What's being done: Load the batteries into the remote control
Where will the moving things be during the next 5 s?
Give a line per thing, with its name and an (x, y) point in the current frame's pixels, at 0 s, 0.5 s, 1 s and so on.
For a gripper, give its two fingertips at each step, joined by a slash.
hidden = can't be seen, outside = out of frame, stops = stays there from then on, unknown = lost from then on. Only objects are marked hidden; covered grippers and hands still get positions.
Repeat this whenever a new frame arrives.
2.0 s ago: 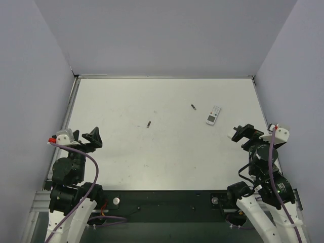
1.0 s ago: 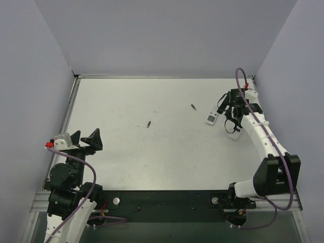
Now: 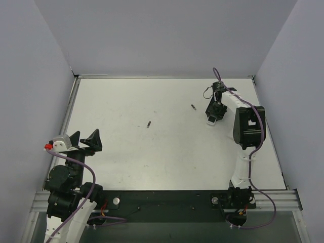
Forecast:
white remote control: (214, 116) (200, 122) (173, 127) (158, 138) (154, 143) (153, 142) (148, 141) (145, 140) (144, 139) (155, 123) (148, 127)
white battery cover: hidden hidden hidden hidden hidden hidden hidden hidden (140, 132) (151, 118) (144, 121)
robot's left gripper: (78, 131)/(97, 129) (101, 128)/(117, 129) (132, 129)/(141, 132) (149, 129)/(155, 137) (156, 131)/(158, 140) (156, 131)/(158, 137) (145, 132)/(151, 131) (142, 133)/(149, 131) (140, 133)/(146, 131) (137, 136)/(142, 139) (143, 133)/(145, 139)
robot's right gripper: (209, 118)/(216, 120) (195, 123)/(202, 125) (169, 132)/(175, 130) (155, 147)/(157, 141) (152, 152)/(154, 146) (153, 150)/(156, 142) (153, 147)/(162, 137) (147, 151)/(155, 143) (147, 150)/(150, 146) (159, 134)/(161, 132) (155, 136)/(156, 134)

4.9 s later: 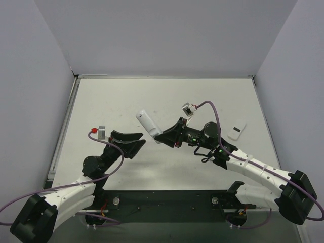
white remote control: (149, 127) (144, 127) (142, 128) (141, 129) (140, 130) (138, 131) (143, 136) (146, 140) stops
white battery cover: (145, 121) (140, 120) (138, 122) (137, 123) (135, 124) (134, 125) (141, 131) (145, 135) stops
robot's left gripper: (142, 133)/(145, 139) (146, 129)/(147, 137) (151, 132)/(152, 136) (146, 129)/(147, 135) (146, 130)/(146, 132) (143, 131)/(144, 134) (145, 137)/(148, 139) (147, 141)/(150, 143) (147, 142)/(150, 144) (149, 142)/(153, 146) (149, 144)/(152, 146)
robot's right gripper: (156, 137)/(157, 135) (150, 137)/(151, 135) (149, 137)/(150, 135) (147, 139)/(148, 137) (146, 140)/(147, 138) (148, 143)/(152, 137) (150, 137)/(161, 125) (139, 131)/(152, 123) (141, 132)/(148, 128) (143, 130)/(150, 127) (145, 132)/(154, 126)

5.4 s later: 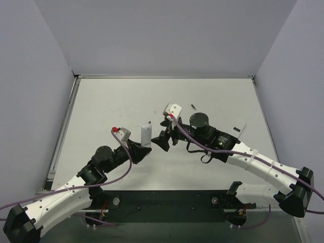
robot's right gripper: (151, 139)/(160, 124) (152, 152)/(153, 128) (149, 149)/(149, 130) (148, 146)/(148, 129) (148, 145)/(148, 130) (147, 144)/(146, 136) (149, 151)/(149, 134) (148, 147)/(148, 128) (147, 146)/(147, 129) (147, 142)/(148, 132) (149, 147)/(149, 138)

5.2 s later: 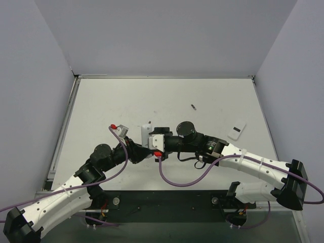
white remote control: (147, 141) (147, 141) (147, 142) (147, 142) (145, 143) (145, 144) (146, 144) (147, 143) (150, 144) (147, 144) (137, 142)
white battery cover: (146, 135) (146, 135) (146, 136) (146, 136) (145, 137) (146, 138) (147, 137) (149, 135) (155, 134) (160, 133) (168, 129)
robot's left gripper: (150, 148)/(152, 149) (150, 148)/(152, 149) (150, 148)/(152, 150) (150, 149)/(152, 150) (148, 149)/(151, 151) (147, 151)/(150, 152) (148, 151)/(150, 152) (149, 150)/(152, 151) (153, 152)/(155, 153) (153, 153)/(156, 155) (145, 148)/(147, 149)
robot's right gripper: (149, 151)/(149, 134) (148, 149)/(148, 128) (147, 146)/(147, 127) (146, 146)/(146, 129) (146, 145)/(145, 130) (148, 145)/(147, 134) (149, 141)/(149, 131) (151, 139)/(151, 130) (155, 139)/(156, 132) (158, 137)/(158, 134) (165, 128)/(165, 126)

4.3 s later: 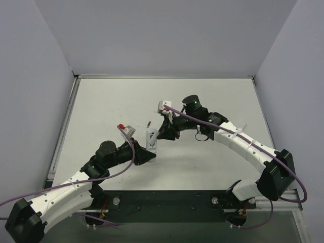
white remote control: (151, 145) (141, 143) (130, 140) (126, 140) (127, 141) (129, 142) (130, 142) stops
white battery cover: (156, 135) (165, 131) (173, 127) (173, 136) stops
robot's left gripper: (154, 153)/(156, 154) (151, 152)/(153, 153) (135, 147)/(138, 147) (128, 144)/(131, 144) (132, 147)/(135, 147) (135, 148)/(138, 149) stops
robot's right gripper: (157, 137)/(157, 134) (159, 132)/(159, 130) (175, 127)/(177, 127) (175, 140)/(177, 140) (174, 135)/(182, 139) (181, 125)/(197, 128) (188, 109)/(201, 110) (190, 106)/(198, 106) (191, 108)/(198, 107) (191, 109)/(196, 109) (192, 110)/(194, 110)

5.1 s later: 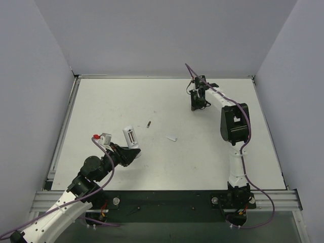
white remote control: (132, 142) (133, 141) (136, 141) (140, 140) stops
small dark battery: (193, 108) (173, 117) (158, 124) (154, 129) (147, 132) (143, 133) (141, 134) (141, 134) (140, 134) stops
robot's left gripper: (137, 148)/(139, 149) (139, 151)/(141, 152) (142, 145)/(144, 145) (146, 145)/(148, 145) stops
robot's right gripper: (192, 110)/(193, 110) (178, 123)/(179, 123) (160, 128)/(162, 127) (157, 134)/(158, 133) (148, 137)/(150, 136) (144, 139)/(146, 139) (143, 140)/(145, 139) (142, 139)/(144, 139) (141, 140)/(143, 139) (140, 139)/(142, 138) (138, 139)/(141, 138)

